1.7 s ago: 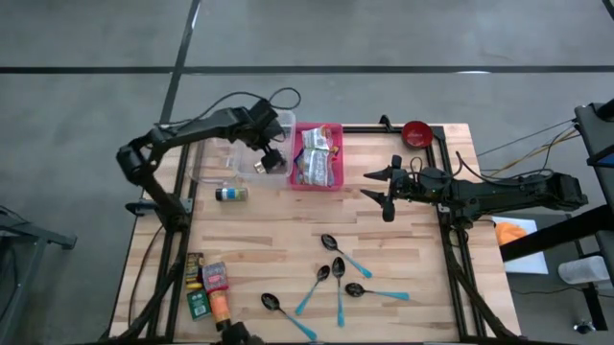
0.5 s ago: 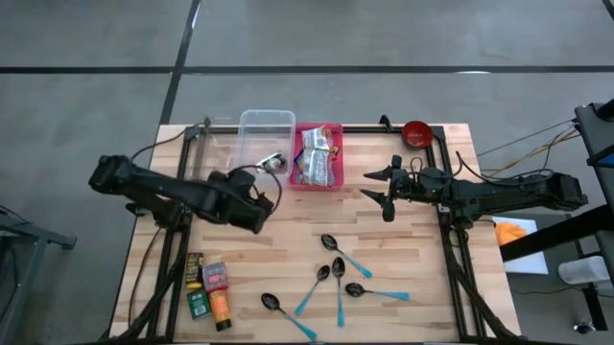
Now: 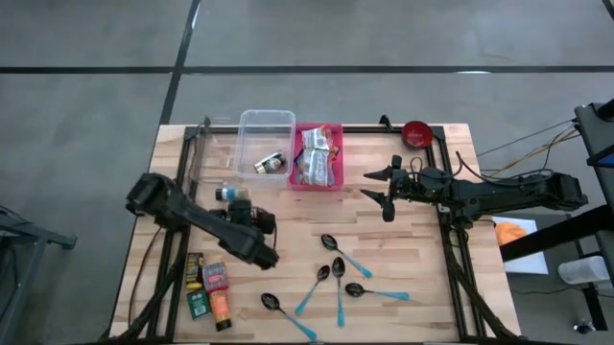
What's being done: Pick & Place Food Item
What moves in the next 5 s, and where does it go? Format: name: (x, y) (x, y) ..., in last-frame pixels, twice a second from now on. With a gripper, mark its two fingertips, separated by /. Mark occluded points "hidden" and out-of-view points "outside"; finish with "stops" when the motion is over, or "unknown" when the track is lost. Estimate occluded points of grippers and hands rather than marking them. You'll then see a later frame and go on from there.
blue-labeled spice jar: (231, 195) (231, 195) (231, 195) (231, 195) (231, 195) (232, 194) (238, 194) (256, 208) (268, 230) hidden (268, 230)
robot's left gripper: (232, 206)/(257, 208) (224, 208)/(248, 206) (223, 202)/(246, 203) (222, 198)/(244, 200) (229, 208)/(250, 209) (223, 193)/(244, 196) (225, 190)/(246, 192) (244, 216)/(264, 221) (252, 210)/(271, 219) (269, 209)/(274, 233) (268, 218)/(267, 241)

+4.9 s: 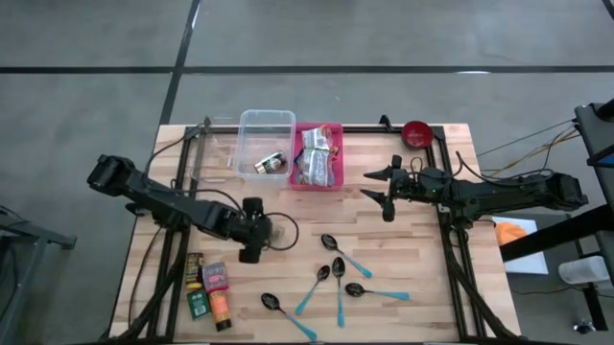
blue-labeled spice jar: (268, 231) (269, 228) (270, 225) (272, 224) (274, 223) (279, 188) (276, 153) (269, 133) (271, 138) stops
robot's left gripper: (269, 219)/(267, 243) (270, 211)/(270, 233) (270, 214)/(270, 230) (270, 217)/(270, 227) (275, 216)/(275, 226) (284, 190)/(287, 201) (267, 142)/(275, 150) (262, 136)/(270, 141) (265, 142)/(272, 147) stops

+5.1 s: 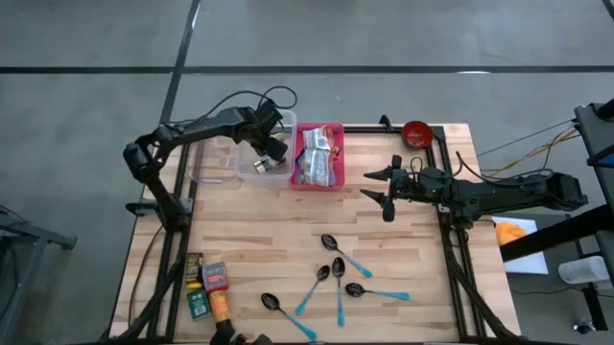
robot's left gripper: (263, 141)/(271, 146) (272, 144)/(276, 152) (273, 147)/(277, 155) (272, 147)/(278, 158) (272, 146)/(280, 161) (271, 145)/(279, 160) (271, 144)/(279, 159) (267, 139)/(278, 153) (247, 171)/(263, 181) (222, 227)/(244, 227) (211, 284)/(233, 274)

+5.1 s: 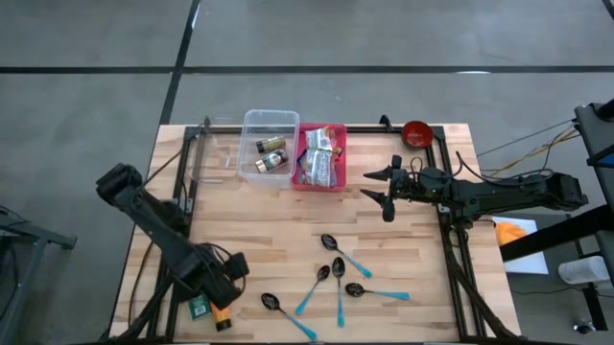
red-lidded spice tin: hidden hidden hidden hidden hidden hidden (241, 254) (255, 234) (261, 229) stops
robot's left gripper: (209, 287)/(231, 278) (204, 286)/(226, 282) (201, 283)/(223, 277) (204, 282)/(225, 276) (205, 282)/(226, 276) (215, 275)/(236, 272) (232, 255)/(253, 254) (246, 230)/(265, 233) (251, 227)/(270, 229) stops

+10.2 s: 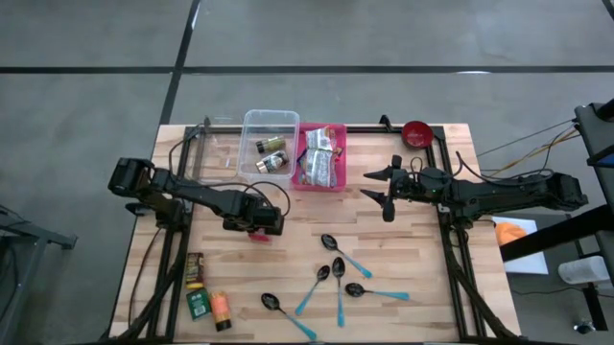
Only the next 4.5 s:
red-lidded spice tin: (261, 227) (261, 227) (261, 227) (261, 227) (264, 227) (267, 194) (270, 161) (273, 137) (276, 147) (277, 151)
robot's left gripper: (253, 226)/(270, 229) (253, 226)/(269, 229) (253, 227)/(269, 229) (253, 226)/(269, 229) (257, 226)/(274, 228) (273, 204)/(289, 210) (270, 154)/(287, 161) (262, 130)/(278, 135) (269, 145)/(284, 150) (269, 152)/(285, 155)

